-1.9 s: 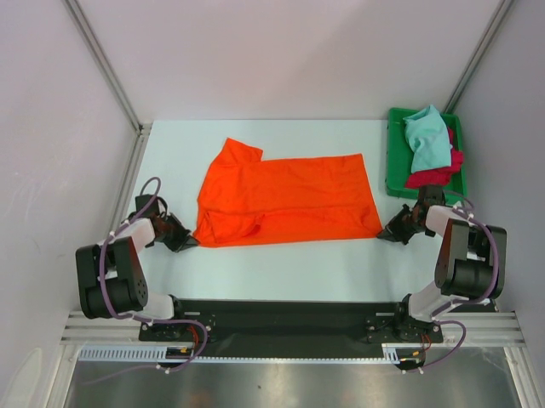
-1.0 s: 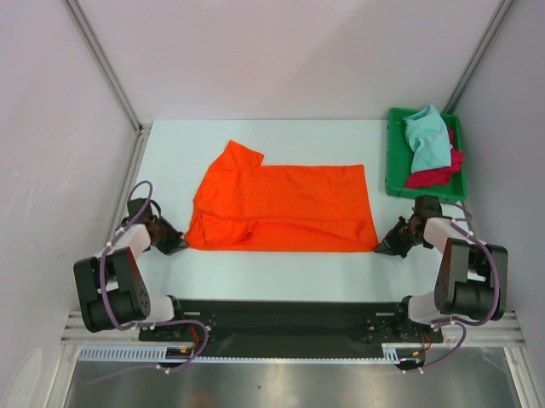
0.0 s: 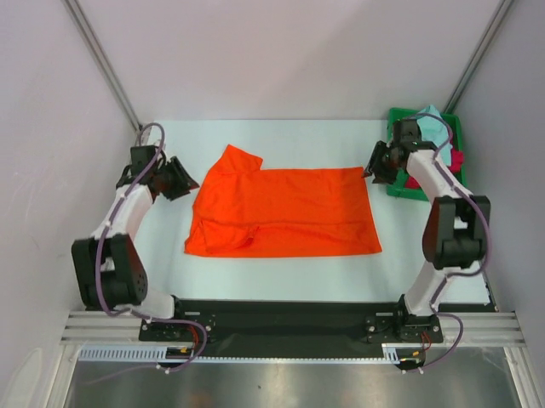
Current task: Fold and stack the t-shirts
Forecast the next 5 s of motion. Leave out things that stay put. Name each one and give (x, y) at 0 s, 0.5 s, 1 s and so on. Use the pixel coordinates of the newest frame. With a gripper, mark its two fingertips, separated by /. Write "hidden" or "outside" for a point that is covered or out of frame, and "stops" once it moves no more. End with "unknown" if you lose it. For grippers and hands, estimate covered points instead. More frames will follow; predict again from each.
robot's left gripper: (189, 191)/(197, 186) (201, 175)/(208, 172) (208, 179)/(216, 175) (206, 178)/(215, 174) (208, 174)/(216, 170) (213, 171)/(213, 171) (212, 170)/(212, 170) (210, 169)/(210, 169) (211, 165)/(211, 165) (209, 162)/(209, 162) (206, 166)/(206, 166)
robot's right gripper: (363, 177)/(373, 181) (355, 159)/(366, 163) (356, 169)/(367, 172) (357, 167)/(367, 171) (357, 167)/(366, 170) (359, 167)/(361, 168) (363, 167)/(363, 167) (363, 164)/(363, 164) (360, 161)/(360, 161) (362, 161)/(362, 161) (365, 167)/(365, 167)

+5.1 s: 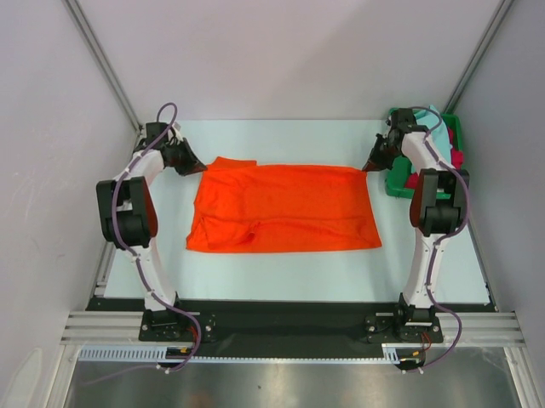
orange t-shirt: (282, 207) (281, 213) (281, 218) (281, 220) stops
robot's left gripper: (205, 169)/(205, 169) (201, 182)/(201, 182) (197, 187)/(197, 187) (196, 198)/(196, 198) (195, 203)/(195, 203) (195, 207)/(195, 207) (185, 212)/(194, 207) (195, 198)/(205, 192) (203, 201)/(212, 195) (205, 208)/(212, 204) (206, 211)/(211, 207)
robot's right gripper: (365, 170)/(365, 170) (369, 181)/(369, 181) (371, 189)/(371, 189) (372, 197)/(372, 197) (372, 202)/(372, 202) (372, 205)/(372, 205) (371, 200)/(377, 203) (335, 177)/(342, 180) (280, 198)/(282, 199) (270, 200)/(271, 201) (264, 206)/(264, 207)

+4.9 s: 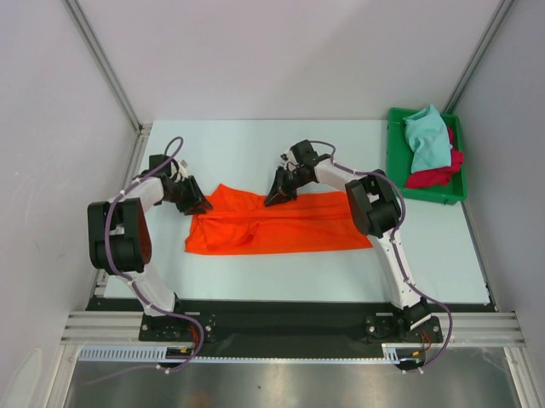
robot's left gripper: (206, 211)/(212, 208) (203, 206)/(209, 203) (201, 202)/(211, 196) (206, 206)/(212, 203) (203, 208)/(212, 203) (203, 209)/(212, 204) (207, 204)/(207, 204) (205, 211)/(205, 211) (205, 215)/(205, 215) stops
robot's right gripper: (265, 205)/(266, 205) (261, 212)/(261, 212) (260, 214)/(261, 214) (261, 215)/(261, 215) (261, 216)/(262, 217) (261, 217)/(262, 217) (262, 218)/(262, 218) (264, 220)/(264, 221) (291, 215)/(292, 216) (319, 213)/(320, 213) (337, 219)/(338, 220)

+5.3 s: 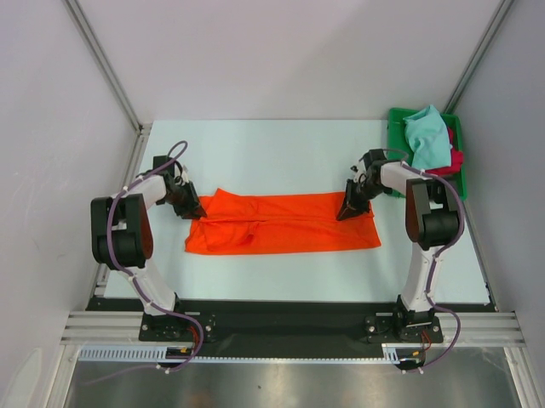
robot's left gripper: (201, 217)/(205, 215) (199, 213)/(206, 210) (200, 206)/(210, 200) (205, 210)/(212, 206) (207, 207)/(207, 207) (206, 223)/(206, 223) (198, 211)/(203, 208) (215, 229)/(218, 227) (206, 217)/(214, 212) (207, 233)/(215, 228) (215, 239)/(221, 234)
robot's right gripper: (339, 218)/(340, 219) (356, 213)/(359, 214) (276, 182)/(283, 184) (276, 199)/(282, 201) (281, 214)/(285, 217) (281, 215)/(286, 217) (283, 210)/(287, 212) (300, 200)/(306, 202) (338, 217)/(348, 220) (364, 230)/(370, 233) (367, 224)/(373, 227)

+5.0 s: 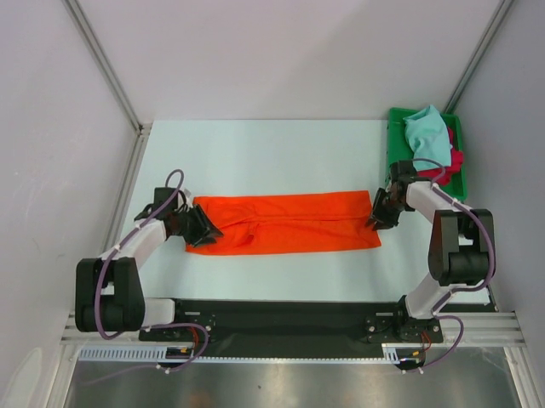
orange t-shirt: (282, 224) (282, 224) (282, 224) (283, 224) (283, 224) (283, 224) (283, 224) (284, 224) (283, 223) (281, 221) (267, 215)
robot's left gripper: (216, 240)/(222, 235) (218, 244)/(224, 239) (217, 246)/(223, 241) (217, 248)/(222, 243) (215, 248)/(221, 243) (212, 241)/(218, 236) (212, 247)/(218, 241) (195, 236)/(207, 227) (189, 262)/(198, 248) (194, 245)/(194, 245) (180, 178)/(180, 178)
robot's right gripper: (367, 225)/(373, 228) (368, 220)/(375, 222) (368, 218)/(373, 220) (373, 218)/(373, 218) (371, 218)/(378, 220) (371, 225)/(371, 225) (374, 239)/(374, 239) (370, 234)/(380, 240) (350, 218)/(363, 222) (350, 221)/(363, 225) (354, 220)/(368, 224)

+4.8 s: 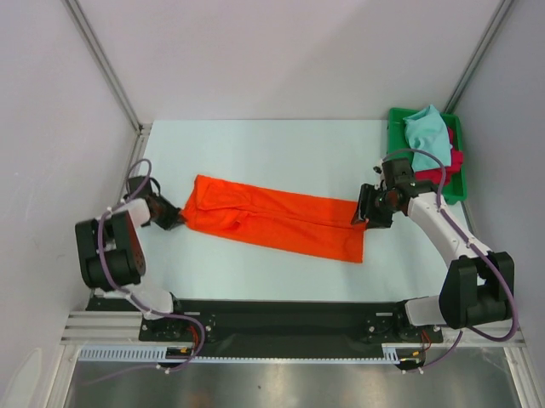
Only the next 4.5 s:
orange t-shirt: (272, 219) (261, 211) (253, 204) (253, 204) (254, 205) (262, 209) (272, 208) stops
robot's left gripper: (185, 221)/(185, 221) (178, 166)/(182, 162) (164, 172)/(175, 164) (178, 198)/(189, 189) (181, 183)/(188, 174) (193, 159)/(195, 157) (234, 133)/(234, 133) (229, 137)/(234, 132) (209, 182)/(221, 177) (232, 263)/(245, 258)
robot's right gripper: (353, 223)/(366, 226) (349, 223)/(364, 227) (330, 213)/(345, 219) (324, 217)/(335, 221) (326, 226)/(331, 227) (333, 244)/(333, 244) (320, 265)/(320, 265) (301, 264)/(305, 266) (316, 262)/(330, 266) (308, 265)/(318, 269)

